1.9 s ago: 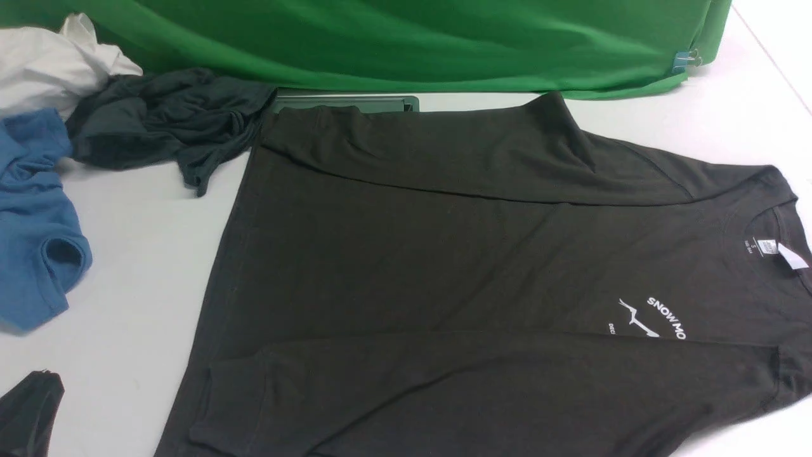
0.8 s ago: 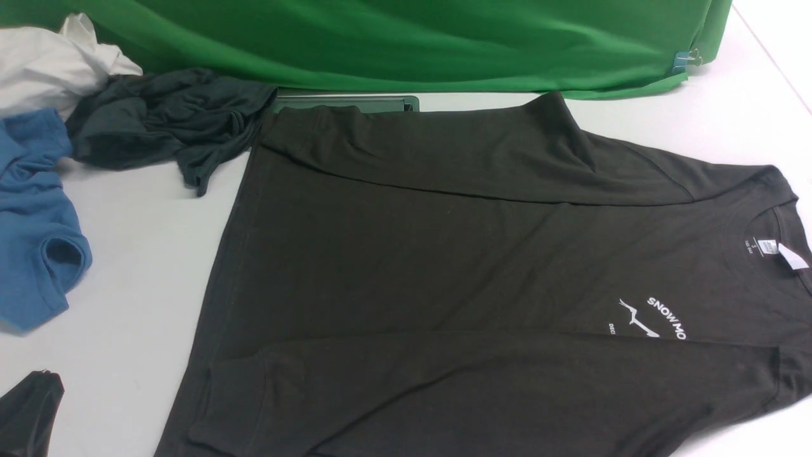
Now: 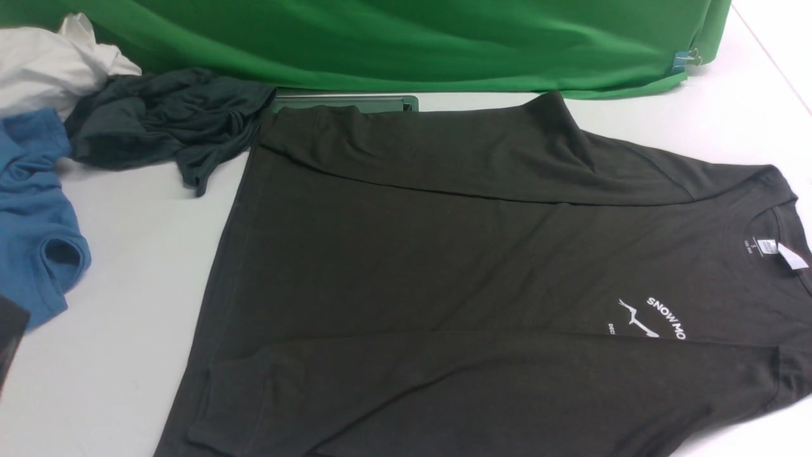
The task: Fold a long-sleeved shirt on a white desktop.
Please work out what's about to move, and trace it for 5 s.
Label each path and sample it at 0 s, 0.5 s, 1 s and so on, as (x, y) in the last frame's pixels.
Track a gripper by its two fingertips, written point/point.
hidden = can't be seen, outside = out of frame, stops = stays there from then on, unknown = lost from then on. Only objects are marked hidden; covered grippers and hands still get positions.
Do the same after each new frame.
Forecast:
robot's left gripper: outside (160, 295)/(163, 296) (276, 341)/(278, 342) (235, 353)/(237, 354) (237, 374)/(239, 375) (227, 372)/(229, 373) (214, 356)/(221, 360) (215, 352)/(237, 367) (225, 371)/(232, 377) (220, 320)/(223, 321) (217, 324)/(219, 325)
robot's right gripper: outside outside outside outside (807, 381)/outside outside outside outside (811, 411)/outside (774, 384)/(796, 363) (645, 372)/(666, 345)

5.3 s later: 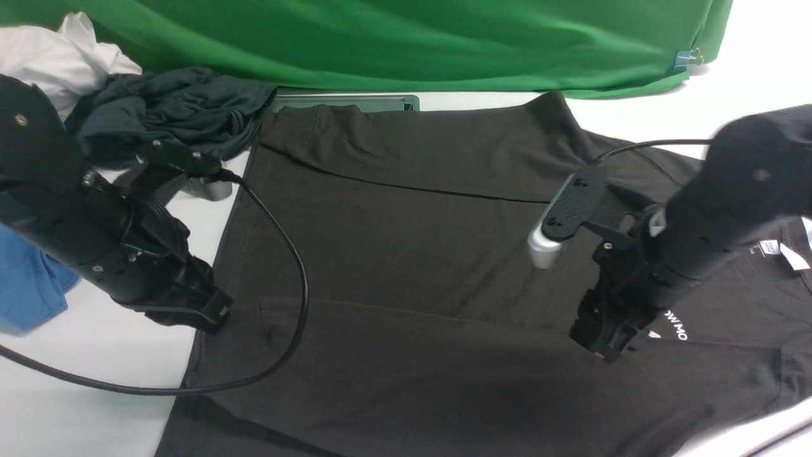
robot's left gripper: (213, 317)/(216, 318) (208, 300)/(211, 301) (209, 299)/(211, 300) (211, 269)/(214, 271) (232, 213)/(234, 214) (236, 194)/(247, 200) (248, 156)/(254, 161) (278, 129)/(283, 145) (292, 134)/(293, 163) (303, 134)/(303, 139) (285, 142)/(285, 143)
robot's right gripper: (582, 337)/(600, 305) (578, 338)/(587, 300) (571, 345)/(572, 335) (588, 311)/(589, 310) (583, 282)/(584, 281) (583, 268)/(609, 241) (672, 281)/(688, 264) (721, 192)/(739, 172) (713, 189)/(731, 169) (712, 188)/(732, 167) (669, 224)/(686, 206)

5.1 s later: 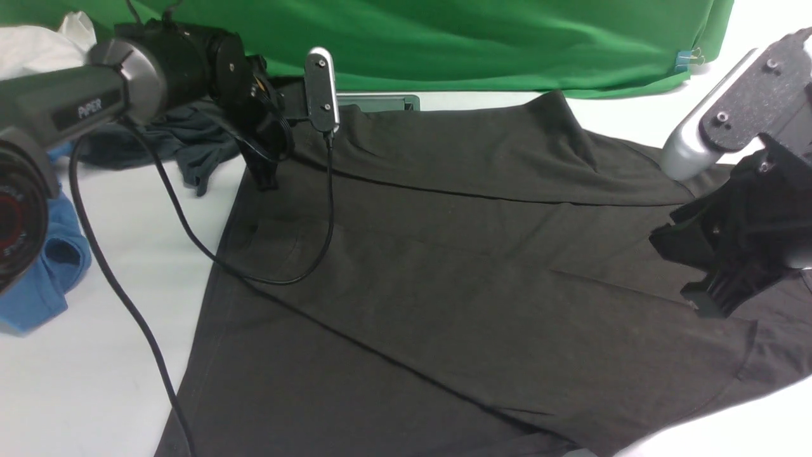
robot's left gripper: (289, 143)/(289, 146) (306, 137)/(304, 168) (310, 145)/(310, 151) (307, 140)/(307, 143) (309, 128)/(309, 130) (315, 130)/(317, 149) (316, 128)/(316, 131) (305, 128)/(305, 131) (285, 146)/(285, 149) (277, 219)/(277, 222) (269, 244)/(272, 260)
robot's right gripper: (663, 241)/(680, 224) (663, 243)/(679, 225) (661, 237)/(677, 219) (660, 233)/(676, 216) (656, 235)/(673, 218) (652, 236)/(669, 220) (652, 236)/(668, 220) (652, 235)/(668, 219) (578, 253)/(605, 221) (582, 242)/(612, 208) (583, 244)/(614, 211)

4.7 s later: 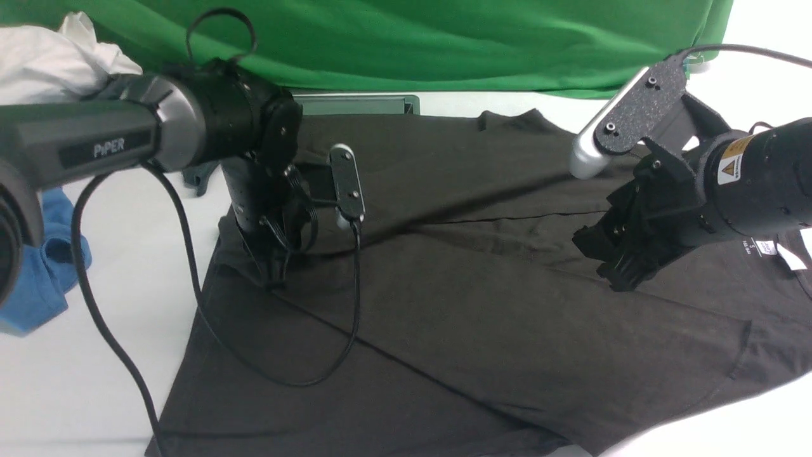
robot's left gripper: (278, 254)/(278, 257) (262, 197)/(278, 233) (265, 151)/(266, 152) (207, 257)/(209, 258) (199, 246)/(201, 247) (199, 245)/(201, 247) (199, 246)/(201, 248) (198, 311)/(200, 313) (204, 433)/(205, 434) (151, 437)/(180, 445) (143, 440)/(187, 449)
robot's right gripper: (583, 242)/(613, 208) (580, 237)/(611, 204) (524, 236)/(537, 198) (494, 222)/(500, 199) (491, 231)/(498, 204) (491, 214)/(492, 211) (501, 197)/(501, 195) (519, 232)/(528, 201) (612, 242)/(628, 225) (671, 342)/(689, 318) (661, 347)/(678, 323)

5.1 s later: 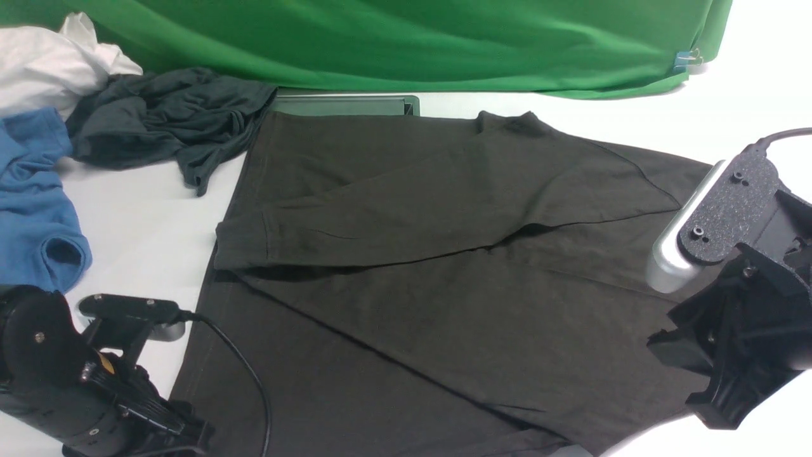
dark long-sleeved shirt: (467, 292) (466, 293) (464, 296) (472, 295) (480, 293) (488, 292) (486, 263) (484, 234) (482, 221) stops
robot's left gripper: (144, 444)/(187, 453) outside (146, 418)/(151, 419) (142, 409)/(147, 410) (144, 416)/(149, 417) (162, 358)/(167, 359) (213, 192)/(218, 192) (216, 129)/(220, 129) (233, 155)/(236, 155) (217, 135)/(248, 132) (281, 74)/(283, 75)
robot's right gripper: (661, 347)/(678, 323) (667, 349)/(686, 327) (704, 394)/(723, 334) (717, 430)/(712, 373) (707, 404)/(706, 399) (715, 355)/(716, 351) (688, 248)/(690, 245) (661, 166)/(663, 163) (631, 168)/(636, 162) (635, 120)/(664, 103) (546, 207)/(547, 206)

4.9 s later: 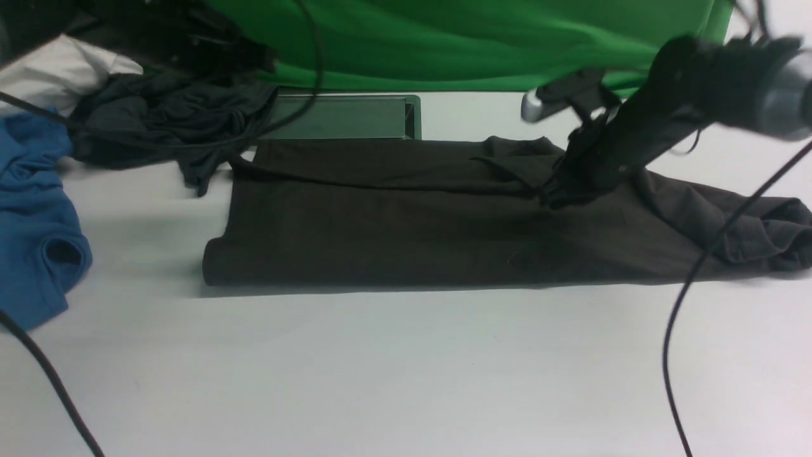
dark long-sleeved shirt: (480, 220) (487, 203) (493, 200) (495, 200) (495, 201) (509, 232) (510, 238) (506, 236) stops
robot's left gripper: (246, 72)/(255, 73) (363, 149)/(364, 150) (390, 190)/(391, 191) (382, 192)/(383, 193) (319, 210)/(320, 211) (309, 182)/(310, 183) (336, 212)/(337, 213) (325, 252)/(326, 253) (313, 256)/(315, 257) stops
robot's right gripper: (552, 197)/(553, 197) (543, 173)/(544, 173) (529, 80)/(530, 80) (581, 97)/(582, 96) (606, 226)/(607, 226) (634, 294)/(635, 294) (591, 168)/(592, 168) (543, 177)/(545, 177) (584, 124)/(587, 124) (642, 245)/(645, 244) (697, 198)/(701, 197)

